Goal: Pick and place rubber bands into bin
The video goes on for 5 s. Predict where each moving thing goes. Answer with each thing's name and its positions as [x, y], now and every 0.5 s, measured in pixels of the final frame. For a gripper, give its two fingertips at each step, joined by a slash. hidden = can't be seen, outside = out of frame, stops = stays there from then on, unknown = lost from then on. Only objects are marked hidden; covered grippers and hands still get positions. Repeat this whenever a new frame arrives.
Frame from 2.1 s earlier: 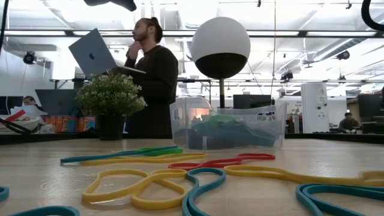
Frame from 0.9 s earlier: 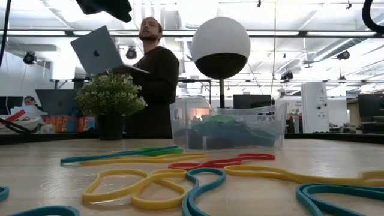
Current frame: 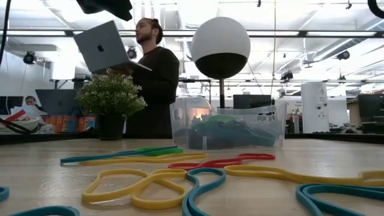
red rubber band: hidden hidden hidden hidden hidden [299, 55] [265, 61] [240, 83] [235, 102] [232, 117] [231, 124]
robot's left gripper: [130, 16]/[130, 9] [130, 16]/[130, 8] [131, 14]/[132, 6] [131, 14]/[131, 6] [131, 13]/[131, 5] [134, 10]/[134, 2] [136, 8]/outside [138, 5]/outside [138, 6]/outside [129, 17]/[129, 8] [115, 59]/[109, 52]
robot's right gripper: outside outside outside outside outside [307, 12]/[307, 12] [253, 18]/[253, 18] [240, 46]/[240, 46] [241, 62]/[241, 62] [236, 51]/[238, 51] [262, 7]/[258, 11]

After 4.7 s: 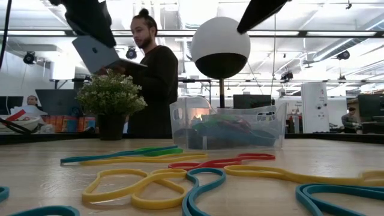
robot's left gripper: [114, 43]/[112, 36] [108, 77]/[101, 71] [133, 121]/[129, 121] [144, 130]/[138, 133] [141, 149]/[134, 152] [136, 152]/[136, 152] [138, 109]/[138, 109] [136, 115]/[136, 115] [137, 131]/[137, 131] [144, 130]/[135, 131] [141, 152]/[133, 154]
robot's right gripper: [240, 32]/[240, 33] [275, 9]/[271, 14] [300, 22]/[296, 25] [316, 21]/[312, 24] [327, 19]/[323, 23] [327, 20]/[323, 24] [327, 20]/[323, 24] [317, 21]/[314, 24] stops

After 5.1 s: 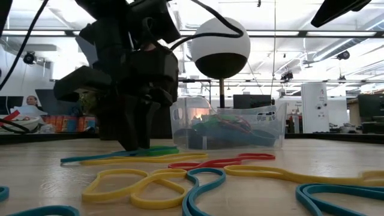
green rubber band: [157, 150] [156, 149] [153, 137] [149, 107] [173, 74] [197, 56] [207, 73] [213, 97] [220, 114] [223, 121] [223, 121]
robot's left gripper: [140, 154]/[131, 156] [128, 157]/[127, 157] [134, 139]/[134, 139] [137, 90]/[137, 90] [165, 55]/[165, 55] [190, 39]/[190, 39] [206, 35]/[206, 35] [212, 77]/[212, 77] [212, 85]/[213, 85] [210, 88]/[213, 84] [150, 84]/[147, 78]

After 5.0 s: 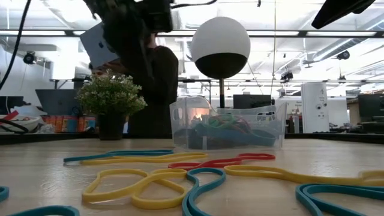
teal rubber band: hidden hidden hidden hidden hidden hidden hidden [31, 86] [119, 71] [193, 77] [203, 105]
robot's left gripper: [150, 84]/[147, 78] [53, 43]/[32, 23] outside outside outside outside outside outside [146, 56]/[146, 56] [198, 63]/[198, 63] [201, 83]/[201, 83]
robot's right gripper: [317, 24]/[315, 27] [319, 30]/[316, 33] [320, 41]/[317, 43] [319, 41]/[317, 43] [319, 40]/[317, 43] [319, 39]/[316, 41] [319, 42]/[317, 44] [320, 46]/[317, 48] [320, 46]/[317, 48] [319, 43]/[316, 45] [318, 42]/[316, 44]

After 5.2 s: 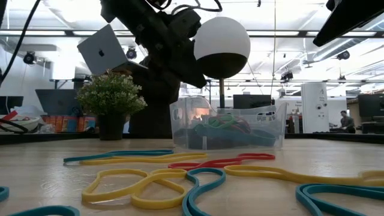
teal rubber band: [203, 116] [201, 127] stops
yellow rubber band: [307, 176] [307, 176] [307, 176] [307, 176] [307, 176] [310, 170] [315, 145] [284, 122] [254, 98] [240, 96] [237, 107]
robot's left gripper: [200, 83]/[202, 82] [200, 61]/[202, 56] [192, 37]/[193, 30] [189, 34]/[189, 27] [188, 35]/[189, 28] [187, 29]/[187, 21] [185, 19]/[184, 10] [168, 20]/[167, 9] [135, 17]/[131, 5] [97, 37]/[92, 24] [103, 39]/[98, 27]
robot's right gripper: [318, 42]/[316, 45] outside/[352, 9] outside/[383, 108] [368, 159]/[353, 157] outside/[381, 183] outside [320, 80]/[320, 80] [263, 23]/[263, 23] [241, 43]/[241, 43] [241, 67]/[241, 67] [232, 82]/[232, 82]

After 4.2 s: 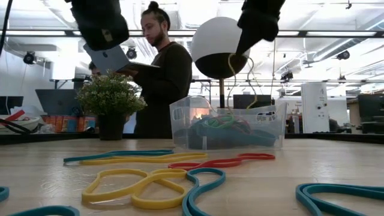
teal rubber band: [119, 155] [119, 155] [119, 155] [119, 155] [119, 155] [119, 155] [119, 155] [119, 155] [119, 155] [120, 148] [123, 135]
yellow rubber band: [242, 89] [239, 100] [236, 112] [233, 123] [236, 125] stops
robot's left gripper: [118, 24]/[113, 11] [98, 37]/[93, 24] [103, 39]/[98, 27] [104, 38]/[100, 25] [108, 42]/[105, 30] [70, 59]/[65, 50] [93, 118]/[91, 117] [120, 133]/[121, 133] [128, 140]/[127, 140] [118, 152]/[118, 153] [111, 151]/[111, 151]
robot's right gripper: [239, 54]/[239, 54] [239, 79]/[239, 79] [229, 82]/[229, 82] [225, 83]/[226, 82] [225, 80]/[227, 77] [230, 35]/[232, 36] outside outside outside outside outside

